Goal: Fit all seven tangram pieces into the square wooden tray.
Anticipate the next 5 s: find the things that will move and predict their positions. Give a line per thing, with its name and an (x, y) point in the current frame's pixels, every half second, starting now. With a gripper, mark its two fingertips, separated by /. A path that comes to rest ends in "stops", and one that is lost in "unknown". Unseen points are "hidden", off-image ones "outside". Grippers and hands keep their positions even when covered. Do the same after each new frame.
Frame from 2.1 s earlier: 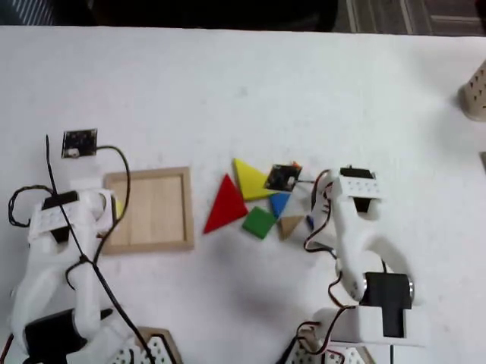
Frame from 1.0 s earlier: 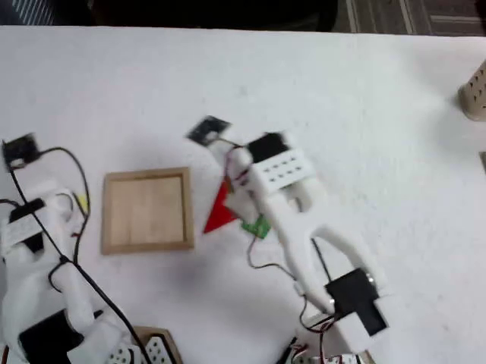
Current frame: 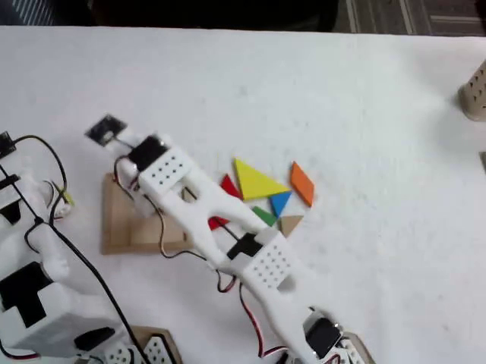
purple triangle: hidden (167, 201) (167, 201) (167, 201) (167, 201) hidden hidden hidden hidden hidden (163, 215)
left gripper: (58, 216)/(50, 221) (62, 212)/(55, 215) (110, 206)/(101, 208) (134, 211)/(125, 211) (147, 220)/(137, 219) (158, 222)/(149, 221) (169, 225)/(160, 224) (181, 227)/(172, 226) (178, 220)/(169, 218) (176, 212)/(167, 211) (170, 206)/(162, 205)
right gripper: (156, 210)/(172, 196) (200, 193)/(220, 180) (231, 209)/(251, 199) (226, 220)/(245, 208) (226, 221)/(246, 209) (237, 215)/(257, 204) (248, 209)/(268, 199) (259, 203)/(279, 194) stops

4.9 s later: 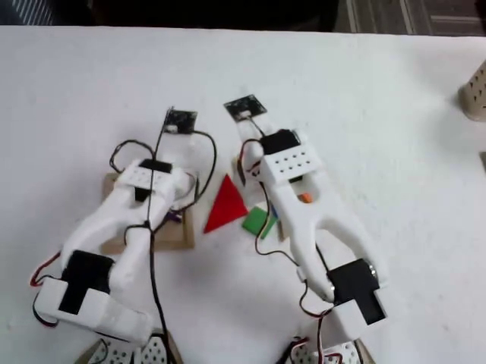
square wooden tray: (147, 211) (147, 211) (147, 211) (147, 211) (147, 206) (147, 206) (147, 206) (147, 206) (147, 201) (148, 199) (149, 197)
purple triangle: (168, 212) (152, 221) hidden hidden hidden (145, 208) hidden (153, 192) (163, 180) hidden hidden
left gripper: (174, 206)/(166, 205) (165, 212)/(156, 211) (155, 224)/(146, 224) (144, 237)/(135, 237) (143, 221)/(134, 222) (141, 210)/(132, 211) (156, 224)/(147, 224) (140, 213)/(131, 214) (153, 206)/(144, 206) (160, 201)/(151, 200) (166, 195)/(157, 194)

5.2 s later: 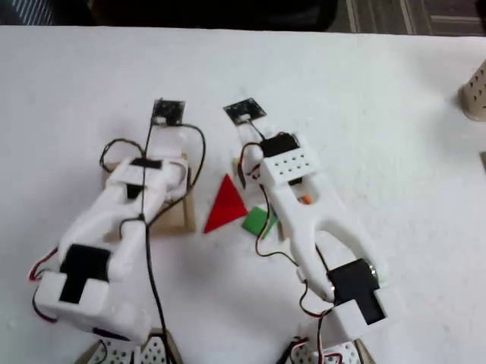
square wooden tray: (149, 196) (144, 197) (142, 196) (141, 196) (141, 196) (141, 196) (144, 199) (180, 197) (198, 193) stops
purple triangle: hidden hidden hidden hidden (113, 183) (113, 183) (115, 191) (152, 184) (171, 178) stops
orange parallelogram: (302, 184) (302, 184) (302, 184) (302, 184) (302, 184) (302, 184) (302, 184) (307, 179) (311, 178) stops
red triangle: (226, 206) (226, 206) (226, 206) (226, 206) (226, 206) (226, 206) (226, 206) (245, 214) (258, 218) stops
yellow triangle: (256, 183) (256, 183) (256, 183) hidden hidden (256, 183) (256, 183) (264, 179) hidden hidden (268, 177)
green square: (259, 222) (259, 222) (259, 222) (259, 222) (259, 222) (259, 222) (259, 222) (272, 230) (277, 241) hidden hidden
left gripper: (169, 193)/(159, 192) (141, 185)/(132, 185) (135, 184)/(125, 185) (102, 191)/(93, 194) (78, 195)/(69, 200) stops
right gripper: (259, 205)/(279, 196) (259, 205)/(279, 196) (259, 205)/(279, 196) (241, 211)/(262, 201) (216, 218)/(237, 206) (185, 224)/(205, 211) (187, 220)/(203, 209) (217, 212)/(231, 205) (235, 211)/(251, 206) (229, 211)/(247, 204) (212, 211)/(231, 203)

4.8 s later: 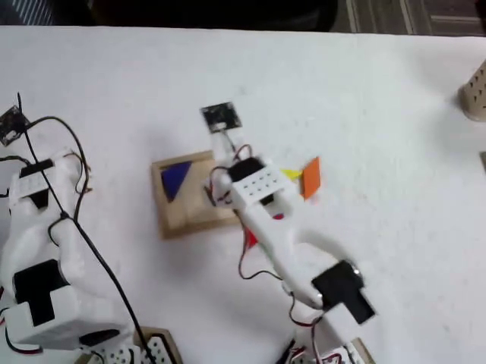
right gripper: (223, 210)/(242, 202) (195, 212)/(213, 203) (174, 213)/(192, 204) (185, 215)/(203, 207) (187, 219)/(204, 210) (186, 228)/(202, 219) (186, 228)/(202, 219) (185, 229)/(201, 220) (186, 230)/(202, 221) (186, 230)/(202, 221) (230, 201)/(252, 193)

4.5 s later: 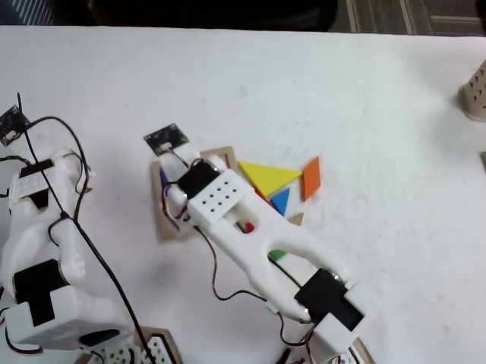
orange parallelogram: (311, 178) hidden hidden (311, 178) (311, 178) (315, 176) (300, 174) (244, 186) (213, 192) stops
left gripper: (79, 193)/(71, 197) (82, 192)/(74, 196) (85, 191)/(77, 195) (85, 191)/(77, 195) (85, 191)/(77, 195) (85, 191)/(77, 195) (85, 191)/(77, 195) (85, 191)/(77, 195) (85, 191)/(77, 195) (107, 188)/(99, 191) (144, 183)/(135, 184)
right gripper: (186, 230)/(202, 221) (230, 201)/(252, 193) (273, 173)/(302, 165) (290, 168)/(323, 163) (293, 183)/(323, 175) (302, 179)/(325, 173) (289, 175)/(310, 171) (233, 190)/(253, 182) (200, 201)/(222, 189) (224, 184)/(247, 175) (265, 158)/(290, 154)

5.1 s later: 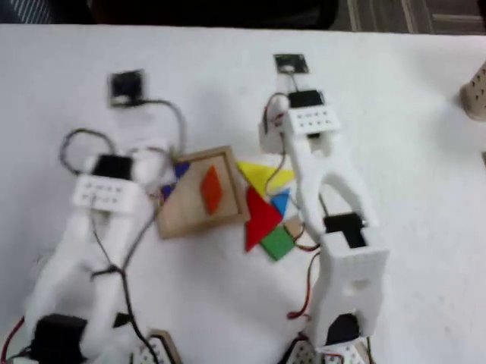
orange parallelogram: (211, 190) hidden hidden hidden hidden (190, 179) (188, 187) (188, 189) (187, 191) (186, 194) (183, 199)
left gripper: (152, 182)/(143, 183) (169, 185)/(159, 185) (185, 188)/(176, 188) (202, 191)/(193, 190) (195, 178)/(186, 178) (191, 172)/(182, 172) (191, 180)/(182, 180) (185, 191)/(176, 191) (179, 202)/(170, 201) (173, 214)/(164, 212) (165, 227)/(156, 224)
right gripper: (273, 152)/(298, 149) (283, 162)/(308, 159) (292, 171)/(317, 168) (301, 180)/(326, 177) (300, 180)/(324, 178) (299, 180)/(323, 178) (298, 180)/(323, 178) (298, 181)/(322, 178) (297, 181)/(321, 178) (293, 182)/(317, 179) (276, 187)/(301, 182)

